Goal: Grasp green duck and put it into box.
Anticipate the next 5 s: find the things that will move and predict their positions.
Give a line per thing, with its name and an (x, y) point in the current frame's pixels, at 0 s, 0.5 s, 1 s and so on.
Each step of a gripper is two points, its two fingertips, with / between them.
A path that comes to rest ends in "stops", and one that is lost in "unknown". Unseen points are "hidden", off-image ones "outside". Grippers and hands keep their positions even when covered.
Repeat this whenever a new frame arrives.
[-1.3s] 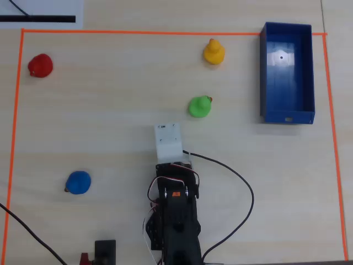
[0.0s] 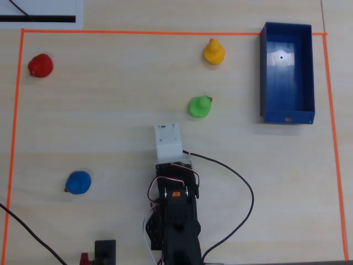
green rubber duck: (200, 107) (200, 107) (200, 107) (200, 107) hidden hidden (200, 107) (200, 107) (201, 107) (229, 86) (257, 65)
gripper: (173, 165)/(172, 165) (173, 165)/(172, 165) (173, 165)/(172, 165) (173, 165)/(173, 165) (175, 115)/(166, 115) (207, 65)/(185, 55) (217, 98)/(195, 88) (212, 111)/(191, 103) (212, 109)/(192, 102) (218, 105)/(214, 104) (259, 66)/(256, 63)

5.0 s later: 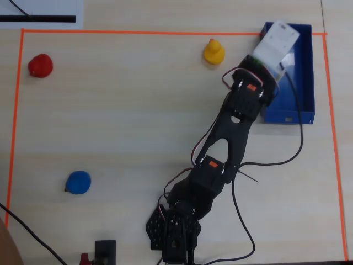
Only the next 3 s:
green rubber duck: (257, 65) (295, 72) (297, 79) stops
gripper: (259, 66)/(256, 63) (310, 72)/(308, 69) (305, 81)/(300, 77) (298, 84)/(288, 75) (192, 51)/(192, 51) (169, 158)/(169, 158) (171, 166)/(170, 166)

